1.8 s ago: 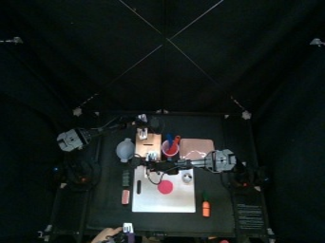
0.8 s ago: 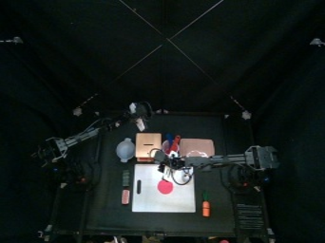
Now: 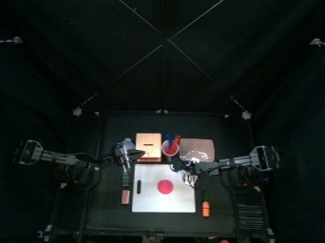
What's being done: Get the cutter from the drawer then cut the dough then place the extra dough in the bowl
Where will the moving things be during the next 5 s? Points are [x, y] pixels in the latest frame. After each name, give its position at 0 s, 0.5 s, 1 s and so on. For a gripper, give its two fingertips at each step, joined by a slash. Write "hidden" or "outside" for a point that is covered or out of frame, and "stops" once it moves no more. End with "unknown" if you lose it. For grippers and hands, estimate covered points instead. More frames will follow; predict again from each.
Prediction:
round metal dough cutter: [187, 178] [187, 178] [174, 182] [166, 186] stops
left gripper: [145, 152]/[145, 153] [141, 152]/[141, 154] [138, 152]/[138, 153] [136, 151]/[136, 153] [135, 151]/[135, 153] [135, 151]/[135, 153] [136, 152]/[137, 154] [143, 163]/[143, 167] [149, 169]/[149, 177] [156, 175]/[155, 186] [162, 181]/[161, 195]
right gripper: [187, 171]/[184, 181] [187, 176]/[186, 179] [174, 180]/[174, 184] [166, 184]/[166, 187] [166, 184]/[166, 188] [166, 184]/[166, 188] [164, 181]/[165, 189] [164, 174]/[162, 186] [166, 177]/[164, 189] [167, 179]/[166, 192] [169, 182]/[168, 195]

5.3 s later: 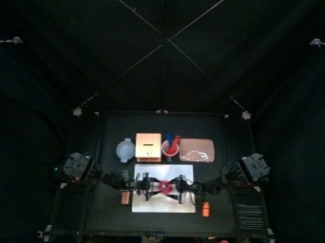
left gripper: [162, 182]/[161, 196] [162, 183]/[161, 192] [162, 186]/[161, 189] stops
right gripper: [168, 182]/[167, 195] [167, 183]/[166, 193] [166, 186]/[166, 189] stops

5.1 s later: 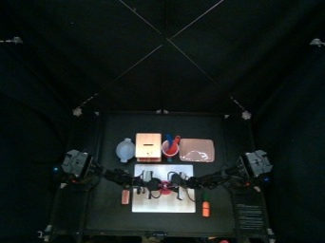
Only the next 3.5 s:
left gripper: [163, 184]/[162, 187] [163, 184]/[162, 187] [164, 185]/[163, 188] [164, 185]/[163, 190] [163, 184]/[162, 193] [162, 184]/[161, 194] [161, 184]/[160, 189] [161, 187]/[160, 189]

